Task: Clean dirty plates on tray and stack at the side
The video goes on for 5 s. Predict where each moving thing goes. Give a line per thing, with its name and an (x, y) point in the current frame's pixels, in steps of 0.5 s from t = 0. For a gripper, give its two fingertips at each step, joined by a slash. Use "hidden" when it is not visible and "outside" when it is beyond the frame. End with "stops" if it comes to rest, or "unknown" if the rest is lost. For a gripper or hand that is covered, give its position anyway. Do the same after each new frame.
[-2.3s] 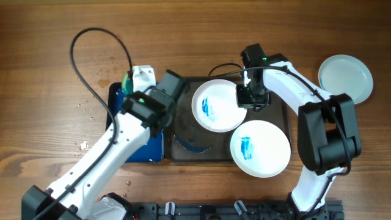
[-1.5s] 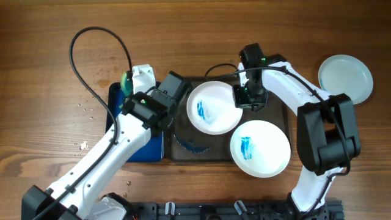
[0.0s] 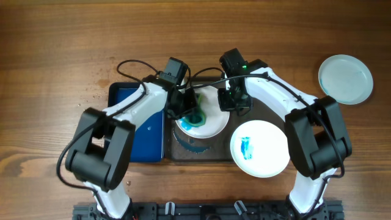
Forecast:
white plate with blue smear: (203, 112) (200, 114) (207, 112) (206, 112) (202, 109) (200, 115) (209, 119) (210, 111) (206, 108) (199, 108) (198, 112)
green sponge: (195, 113) (185, 119) (202, 117) (216, 119) (202, 112) (194, 119) (216, 128) (218, 119) (209, 117) (192, 118) (181, 121)
robot's left gripper: (195, 111)/(195, 111) (179, 121)/(179, 121) (204, 117)/(204, 117) (219, 118)/(219, 118) (195, 106)/(195, 106) (185, 118)/(185, 118) (223, 132)/(224, 133) (225, 119)/(225, 119) (202, 110)/(202, 110) (183, 116)/(183, 116) (176, 117)/(176, 117)
robot's right gripper: (229, 107)/(229, 107) (227, 110)/(227, 110) (233, 108)/(233, 108) (234, 109)/(234, 109) (230, 109)/(231, 109) (228, 112)/(228, 112) (235, 110)/(235, 110) (238, 106)/(238, 106) (230, 108)/(231, 108) (226, 111)/(226, 111) (227, 111)/(227, 111)

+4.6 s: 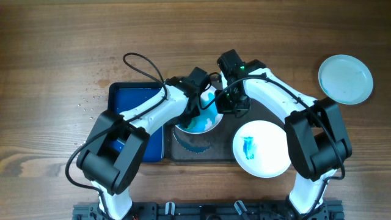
white plate with blue smear: (197, 108) (199, 111) (203, 110) (203, 109) (203, 109) (202, 107) (199, 104) (198, 103) (206, 93) (209, 92) (199, 89)
green sponge: (188, 119) (180, 121) (169, 119) (143, 123) (142, 128) (142, 128) (142, 128) (140, 124) stops
robot's left gripper: (179, 117)/(179, 117) (177, 113)/(177, 113) (163, 112)/(163, 112) (136, 122)/(141, 120) (125, 133)/(152, 122) (128, 134)/(155, 123) (126, 129)/(154, 116) (107, 123)/(138, 106) (90, 124)/(122, 105) (93, 122)/(125, 103) (64, 133)/(90, 106)
robot's right gripper: (226, 111)/(226, 111) (228, 110)/(228, 110) (231, 101)/(231, 101) (231, 98)/(235, 97) (227, 95)/(235, 94) (225, 98)/(233, 97) (225, 100)/(225, 99) (225, 99)/(225, 99) (234, 85)/(235, 85) (239, 85)/(239, 85) (240, 87)/(240, 87)

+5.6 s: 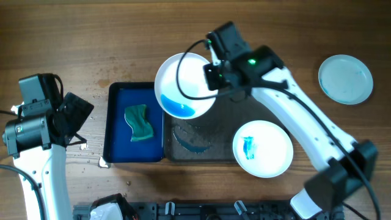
white plate with blue smear: (186, 86) (154, 90) (150, 83) (150, 75) (144, 81) (141, 77) (139, 71) (139, 66) (142, 64) (150, 85) (198, 55)
robot's right gripper: (215, 75)/(215, 75) (178, 74)/(178, 74) (171, 65)/(172, 65) (164, 55)/(164, 55) (147, 61)/(147, 61) (145, 62)/(145, 62) (149, 65)/(149, 65) (142, 56)/(143, 56) (148, 51)/(148, 51) (153, 56)/(153, 55) (202, 48)/(202, 48)

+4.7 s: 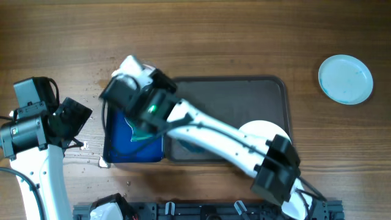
white plate with blue smear: (150, 86) (230, 35) (290, 59) (340, 80) (344, 85) (349, 89) (346, 83) (345, 80) stops
robot's right gripper: (162, 73)/(162, 73) (269, 34)/(269, 34) (357, 84)/(358, 84) (367, 94)/(367, 94) (381, 102)/(381, 102) (373, 103)/(374, 105) (362, 92)/(365, 96) (343, 83)/(344, 84) (351, 97)/(352, 97) (347, 98)/(347, 99) (318, 73)/(322, 76)

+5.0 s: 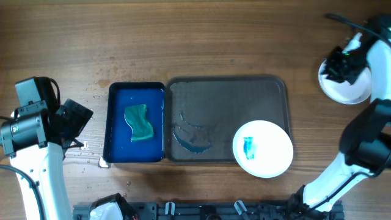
white plate with blue smear: (263, 149) (263, 149) (263, 149) (263, 149) (263, 149) (260, 141) (259, 137) (260, 134) (260, 131) (259, 130) (254, 117)
robot's right gripper: (318, 73)/(322, 76) (293, 74)/(297, 75) (311, 111)/(319, 115) (283, 150)/(292, 156) (283, 158)/(291, 165) (283, 161)/(287, 165) (276, 138)/(276, 138) (267, 127)/(275, 131) (285, 139)/(295, 145) (281, 139)/(290, 145) (280, 132)/(281, 132)

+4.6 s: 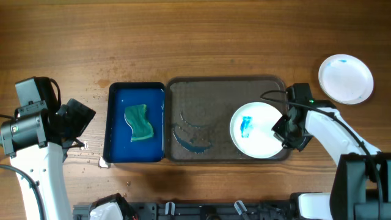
white plate with blue smear: (258, 130) (253, 114) (233, 118) (232, 119) (232, 119) (233, 120) (233, 121) (233, 121) (233, 121) (231, 121) (226, 122)
green sponge: (139, 123) (139, 123) (139, 123) (139, 124) (139, 124) (139, 125) (139, 125) hidden (117, 98) (132, 105) (159, 114)
robot's left gripper: (64, 146)/(86, 116) (66, 144)/(85, 118) (102, 128)/(122, 113) (137, 134)/(155, 122) (129, 127)/(142, 118) (138, 125)/(138, 125) (137, 125)/(137, 125) (128, 112)/(128, 112) (123, 110)/(123, 110) (123, 110)/(123, 110) (161, 105)/(161, 105)
robot's right gripper: (282, 139)/(287, 142) (276, 126)/(277, 126) (260, 123)/(260, 123) (259, 124)/(259, 124) (259, 125)/(260, 125) (260, 126)/(260, 126) (260, 127)/(260, 127) (260, 127)/(260, 127) (260, 126)/(260, 126) (260, 126)/(260, 126) (255, 124)/(255, 124)

